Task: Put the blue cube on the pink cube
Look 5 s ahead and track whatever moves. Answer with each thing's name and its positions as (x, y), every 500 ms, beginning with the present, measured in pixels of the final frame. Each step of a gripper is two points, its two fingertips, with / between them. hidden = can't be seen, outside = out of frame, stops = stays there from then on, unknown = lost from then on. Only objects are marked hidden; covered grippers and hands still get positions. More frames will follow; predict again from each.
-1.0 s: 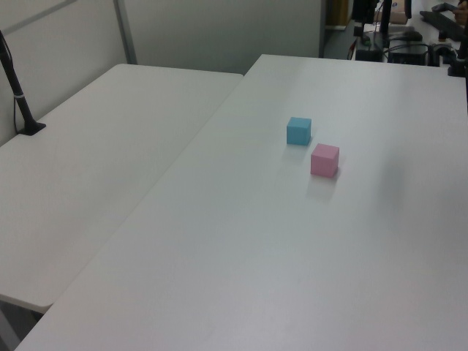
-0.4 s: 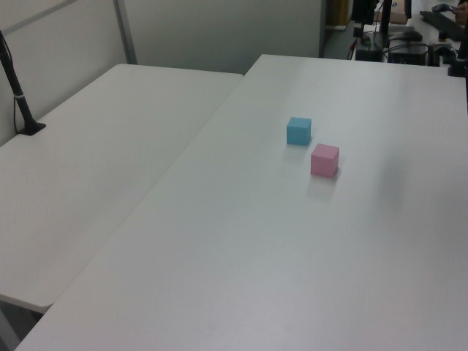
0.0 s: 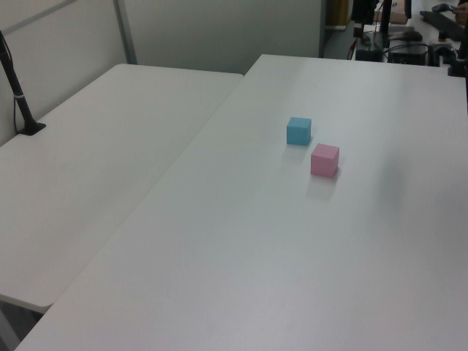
blue cube: (299, 131) (299, 131) (299, 131) (299, 131) (299, 131) (299, 131) (299, 120) (315, 105) (346, 108) (341, 118) (329, 133)
gripper: (369, 25)/(359, 37) (369, 27)/(360, 39) (357, 45)/(353, 59) (332, 82)/(328, 99) (312, 106)/(302, 124) (305, 118)/(294, 134) (297, 113)/(290, 122) (320, 85)/(313, 94) (359, 93)/(355, 102) (342, 109)/(337, 118) (331, 125)/(326, 135)

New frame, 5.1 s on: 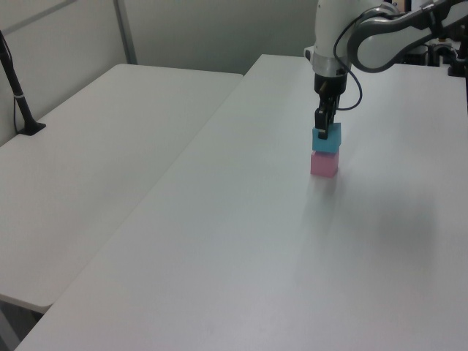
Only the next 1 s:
gripper: (329, 128)/(324, 138) (329, 126)/(320, 141) (344, 99)/(331, 118)

